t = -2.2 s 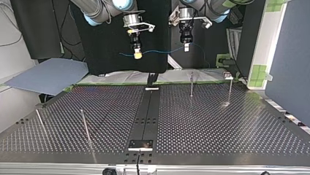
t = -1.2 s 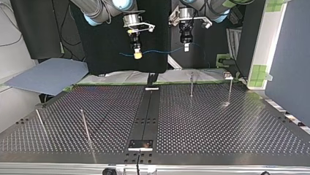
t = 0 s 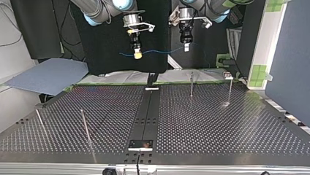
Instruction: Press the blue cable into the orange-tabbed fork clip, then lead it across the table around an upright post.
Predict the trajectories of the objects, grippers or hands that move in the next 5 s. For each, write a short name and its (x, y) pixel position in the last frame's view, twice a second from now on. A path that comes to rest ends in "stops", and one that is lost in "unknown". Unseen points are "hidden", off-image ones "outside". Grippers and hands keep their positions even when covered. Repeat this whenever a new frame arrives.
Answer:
blue cable: (170, 52) (170, 52) (170, 52) (169, 51) (169, 49) (171, 48) (171, 48) (171, 50) (174, 51) (178, 54) (182, 57)
robot's left gripper: (187, 51) (187, 51) (187, 51) (186, 49) (186, 47) (186, 47) (186, 47) (183, 46) (192, 46) (196, 51) (199, 58)
robot's right gripper: (139, 56) (139, 56) (139, 56) (138, 56) (138, 56) (142, 51) (142, 47) (143, 58) (144, 61) (152, 60) (157, 61)

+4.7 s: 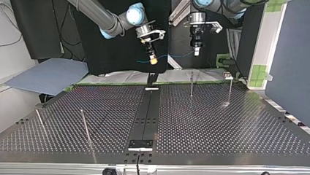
blue cable: (180, 56) (183, 59) (185, 65) (185, 67) (182, 68) (180, 69) (180, 70) (180, 71) (179, 73) (177, 77) (175, 79)
robot's left gripper: (197, 55) (202, 61) (205, 69) (204, 67) (200, 64) (200, 70) (202, 73) (203, 76) (202, 81) (203, 86) (204, 88)
robot's right gripper: (154, 61) (157, 61) (159, 64) (158, 67) (156, 70) (154, 71) (154, 73) (154, 74) (152, 75) (147, 80) (144, 83)

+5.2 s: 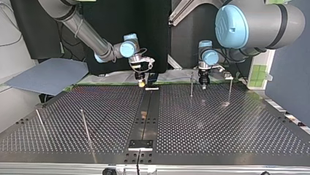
robot's left gripper: (204, 89) (206, 88) (206, 82) (203, 74) (201, 72) (200, 71) (196, 69) stops

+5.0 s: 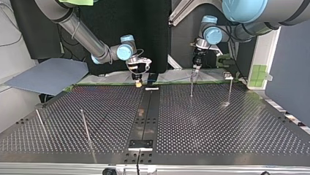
robot's left gripper: (196, 69) (190, 69) (186, 73) (184, 75) (185, 78) (183, 78) (181, 83) stops

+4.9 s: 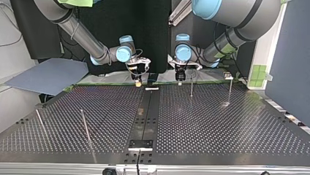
blue cable: (166, 83) (163, 84) (160, 90) (156, 97) (152, 106) (144, 113) (134, 118) (123, 123) (111, 129) (99, 133) (87, 135)
robot's left gripper: (180, 85) (177, 86) (174, 89) (169, 101) (167, 108) (164, 114) (158, 118) (152, 127) (145, 135) (134, 137) (120, 137)
robot's right gripper: (139, 83) (139, 86) (137, 92) (134, 101) (128, 111) (118, 122) (104, 127) (91, 130) (75, 133) (62, 134) (49, 136)

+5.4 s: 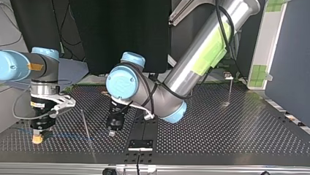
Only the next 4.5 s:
blue cable: (78, 136) (72, 134) (70, 131) (73, 129) (77, 128) (82, 128) (86, 127) (89, 125) (90, 124) (91, 123)
robot's left gripper: (112, 135) (105, 133) (101, 129) (105, 127) (107, 127) (110, 123) (111, 123) (114, 124) (115, 119) (115, 120)
robot's right gripper: (43, 137) (38, 136) (35, 133) (39, 132) (44, 130) (50, 126) (62, 119) (69, 113) (76, 102) (79, 96)

